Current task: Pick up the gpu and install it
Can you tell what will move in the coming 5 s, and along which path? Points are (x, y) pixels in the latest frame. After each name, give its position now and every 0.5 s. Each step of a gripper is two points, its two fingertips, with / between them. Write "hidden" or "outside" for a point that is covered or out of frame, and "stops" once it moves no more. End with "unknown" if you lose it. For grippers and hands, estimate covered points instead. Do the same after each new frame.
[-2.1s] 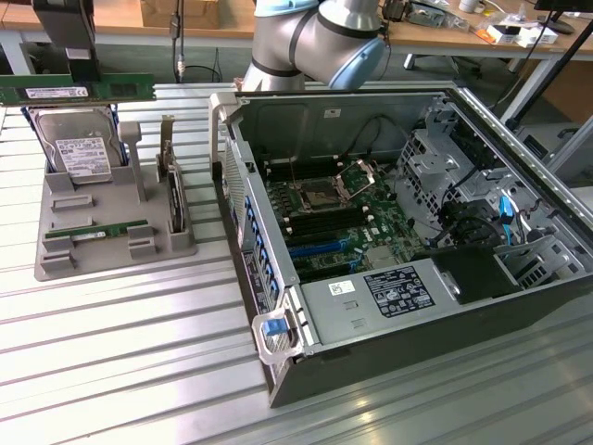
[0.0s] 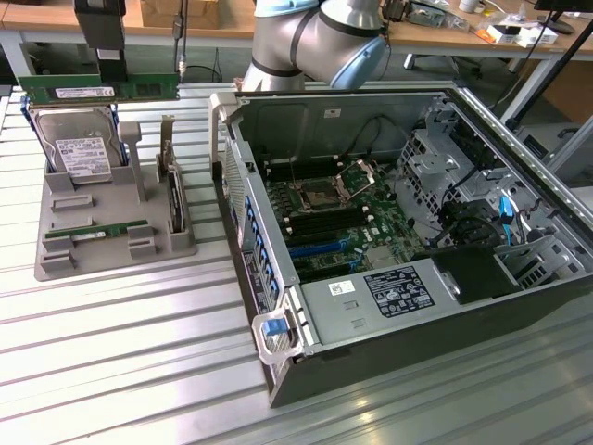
green RAM stick with white label: (100, 89) (107, 89) (114, 89) (120, 88) (127, 88) (132, 88) (136, 88) (140, 88) (144, 88) (147, 88) (150, 88)
gripper: (116, 76)/(116, 77) (122, 76)/(122, 77) (130, 76)/(130, 77) (136, 75)/(136, 77) (142, 75)/(142, 77) (146, 76)/(146, 77) (151, 75)/(152, 77) (155, 75)/(155, 77) (159, 75)/(159, 76) (162, 75)/(162, 76) (165, 76)/(165, 77)

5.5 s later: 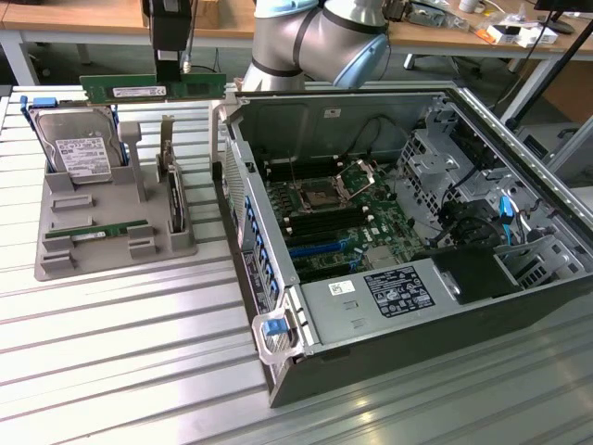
green RAM stick with white label: (154, 88) (158, 88) (162, 88) (166, 88) (170, 89) (173, 89) (176, 90) (179, 90) (183, 90) (186, 91) (190, 91)
gripper: (169, 76)/(169, 77) (172, 76)/(172, 77) (176, 76)/(177, 77) (180, 76)/(180, 77) (183, 76)/(184, 77) (186, 76)/(186, 77) (189, 77)/(189, 78) (193, 77)/(193, 78) (196, 77)/(196, 78) (199, 78)/(200, 79) (203, 78)/(203, 79)

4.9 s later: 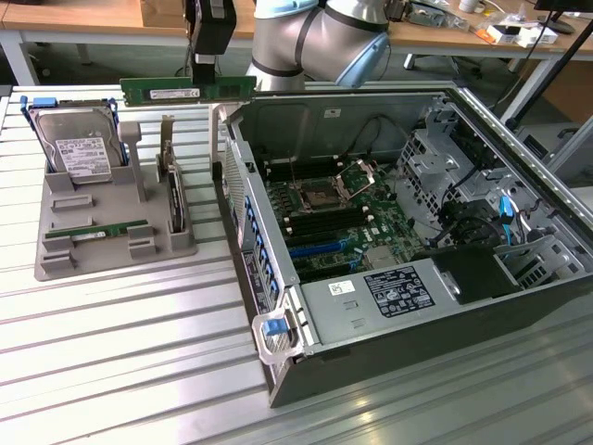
green RAM stick with white label: (189, 91) (193, 92) (197, 92) (200, 93) (205, 94) (212, 95) (220, 97) (228, 97) (232, 98) (235, 98) (237, 99)
gripper: (202, 78)/(202, 79) (206, 79)/(206, 80) (209, 79)/(210, 80) (213, 81)/(213, 82) (218, 83)/(218, 84) (223, 84)/(224, 85) (234, 85)/(234, 86) (241, 86)/(241, 87) (244, 87)/(244, 88) (246, 87)/(247, 88) (249, 88)/(250, 89)

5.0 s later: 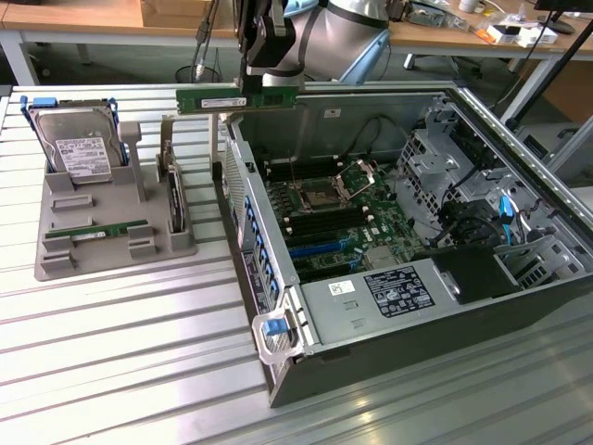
green RAM stick with white label: (237, 99) (241, 100) (245, 101) (249, 102) (253, 103) (257, 103) (259, 104) (261, 105) (264, 105) (266, 107) (270, 108)
gripper: (249, 88)/(250, 89) (252, 89)/(252, 90) (256, 90)/(256, 91) (260, 91)/(261, 92) (264, 92)/(264, 92) (267, 92)/(268, 93) (269, 93)/(270, 94) (272, 94)/(272, 95) (274, 94)/(274, 95) (276, 96)/(277, 97) (280, 98)/(280, 99)

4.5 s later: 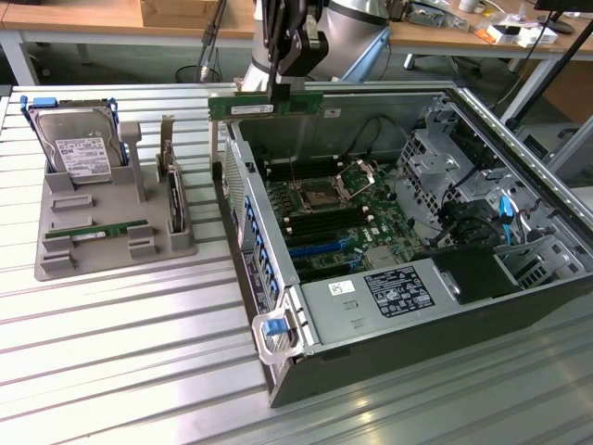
green RAM stick with white label: (266, 107) (270, 108) (274, 109) (278, 111) (280, 113) (282, 114) (284, 115) (287, 116) (289, 117) stops
gripper: (276, 96)/(277, 97) (280, 98)/(280, 99) (284, 99)/(285, 100) (288, 101)/(288, 102) (290, 102)/(291, 103) (293, 103)/(293, 104) (295, 104)/(295, 105) (297, 105)/(297, 106) (299, 106)/(299, 107) stops

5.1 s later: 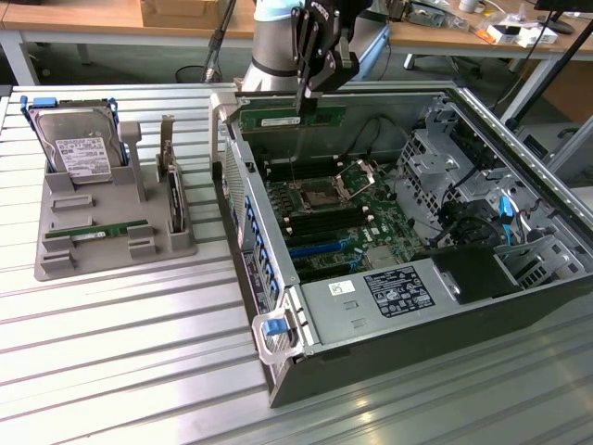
green RAM stick with white label: (294, 119) (296, 120) (298, 121) (301, 123) (303, 124) (304, 125) (306, 126) (307, 127) stops
gripper: (303, 109)/(304, 109) (306, 110)/(307, 111) (308, 111)/(309, 112) (311, 112)/(312, 113) (313, 113)/(314, 114) (314, 114)/(314, 115) (315, 115)/(315, 116) (316, 116)/(317, 117) stops

